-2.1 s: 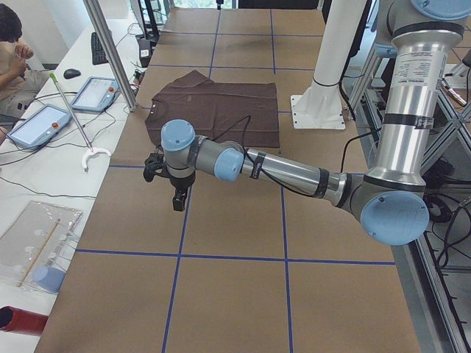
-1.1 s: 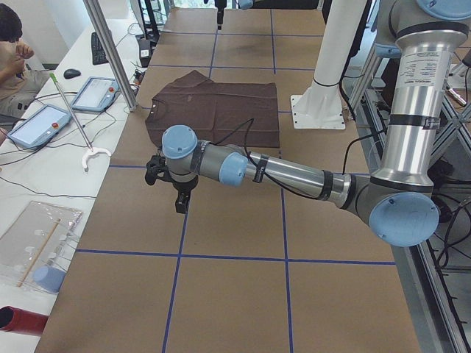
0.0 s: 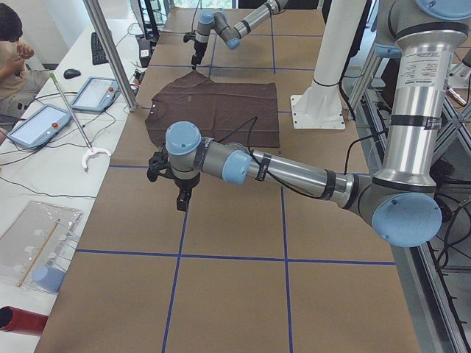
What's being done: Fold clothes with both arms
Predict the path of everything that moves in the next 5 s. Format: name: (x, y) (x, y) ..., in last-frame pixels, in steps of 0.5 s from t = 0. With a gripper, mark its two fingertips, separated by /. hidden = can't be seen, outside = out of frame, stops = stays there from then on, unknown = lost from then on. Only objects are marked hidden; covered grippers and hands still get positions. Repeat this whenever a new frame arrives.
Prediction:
robot's left gripper: (185, 207)/(192, 184) (185, 207)/(192, 183) (185, 207)/(192, 183) (185, 206)/(192, 182) (185, 204)/(192, 181) (185, 196)/(193, 173) (186, 170)/(196, 150) (177, 153)/(182, 135) (176, 163)/(176, 148) (177, 167)/(177, 154) (178, 166)/(178, 157)
robot's right gripper: (195, 72)/(199, 67) (195, 74)/(199, 69) (194, 75)/(197, 71) (193, 74)/(193, 74) (188, 77)/(188, 77) (183, 88)/(184, 87) (181, 89)/(185, 85) (189, 71)/(195, 68) (193, 65)/(198, 63) stops

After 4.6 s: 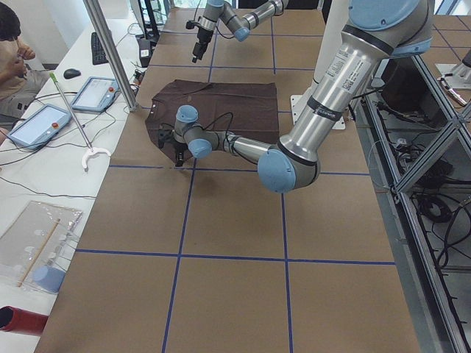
robot's left gripper: (178, 167)/(178, 154) (178, 165)/(178, 158) (177, 155)/(177, 155) (182, 125)/(182, 125) (184, 120)/(184, 117) (208, 106)/(206, 90) (214, 109)/(212, 92) (215, 112)/(212, 95) (215, 112)/(212, 96) (215, 112)/(213, 96) (236, 118)/(231, 102)
robot's right gripper: (194, 65)/(200, 62) (194, 65)/(200, 62) (195, 65)/(200, 62) (195, 65)/(200, 62) (196, 66)/(201, 63) (212, 75)/(218, 72) (255, 86)/(261, 80) (266, 88)/(272, 82) (270, 88)/(275, 83) (273, 86)/(273, 86) (274, 81)/(274, 81)

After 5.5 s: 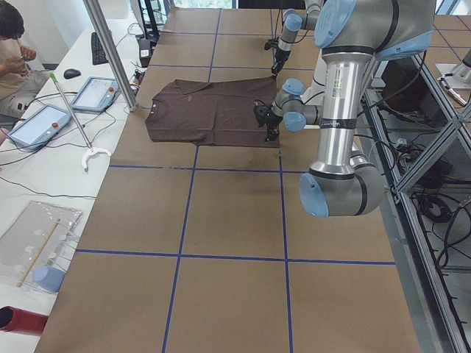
dark brown T-shirt: (214, 113) (214, 113) (214, 113) (214, 113) (214, 113) (218, 110) (223, 108) (225, 106) (222, 107) (213, 108) (204, 107)
robot's left gripper: (264, 139)/(258, 125) (274, 149)/(269, 138) (275, 149)/(271, 141) (275, 149)/(272, 143) (275, 150)/(273, 145) (277, 141)/(276, 139) (280, 125)/(280, 124) (292, 111)/(292, 111) (266, 100)/(266, 99) (220, 107)/(220, 107) (187, 120)/(187, 120)
robot's right gripper: (274, 80)/(274, 80) (274, 81)/(274, 80) (274, 81)/(274, 80) (274, 80)/(274, 80) (274, 80)/(274, 80) (274, 80)/(274, 80) (277, 75)/(277, 75) (286, 64)/(286, 64) (264, 67)/(264, 67) (225, 73)/(225, 73) (195, 74)/(195, 73)

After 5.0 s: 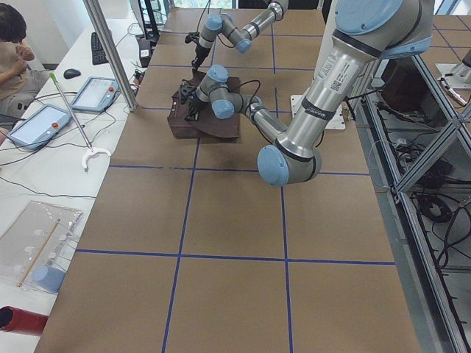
dark brown T-shirt: (205, 107) (202, 108) (201, 108) (201, 109) (201, 109) (201, 109) (203, 108) (209, 105) (220, 100) (244, 93) (248, 93)
robot's left gripper: (189, 119)/(189, 119) (179, 131)/(179, 131) (177, 134)/(177, 125) (177, 123)/(177, 113) (178, 120)/(177, 109) (178, 120)/(177, 109) (179, 121)/(178, 110) (179, 121)/(179, 110) (182, 110)/(182, 99) (195, 96)/(195, 84) (221, 95)/(218, 82)
robot's right gripper: (196, 74)/(197, 73) (187, 75)/(187, 75) (185, 76)/(186, 75) (185, 75)/(189, 72) (210, 77)/(216, 74) (224, 82)/(230, 79) (228, 81)/(231, 80) (231, 79)/(231, 79) (253, 64)/(254, 64) (288, 66)/(288, 65) (276, 61)/(280, 58)

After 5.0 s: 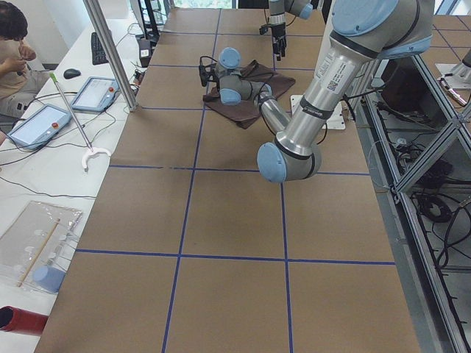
dark brown T-shirt: (248, 93) (248, 93) (248, 93) (248, 93) (240, 97) (221, 109) (202, 121) stops
robot's left gripper: (219, 94)/(216, 81) (241, 116)/(237, 106) (247, 123)/(242, 114) (248, 125)/(245, 120) (236, 123)/(236, 123) (188, 121)/(188, 121) (157, 114)/(157, 111) (185, 97)/(182, 83) (194, 97)/(192, 79) (195, 92)/(191, 73) (195, 91)/(191, 72)
robot's right gripper: (278, 62)/(282, 59) (256, 52)/(263, 50) (253, 53)/(261, 51) (254, 53)/(261, 51) (253, 54)/(261, 53) (250, 55)/(258, 53) (243, 55)/(250, 54) (238, 66)/(245, 65) (243, 93)/(250, 86) (247, 108)/(251, 98) (244, 109)/(246, 98)

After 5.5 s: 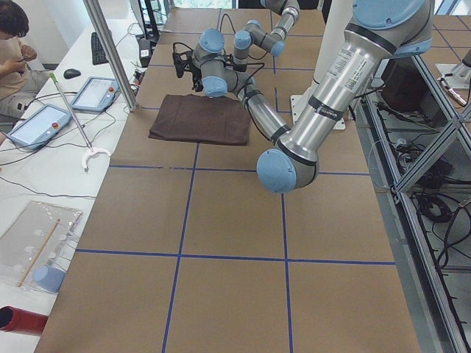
robot's right gripper: (238, 93)/(239, 82) (240, 94)/(244, 85) (244, 101)/(253, 96) (244, 103)/(255, 100) (239, 104)/(250, 102) (238, 107)/(249, 105) (241, 109)/(251, 106) (242, 110)/(251, 107) (242, 110)/(251, 107) (242, 108)/(246, 107) (245, 107)/(245, 107)

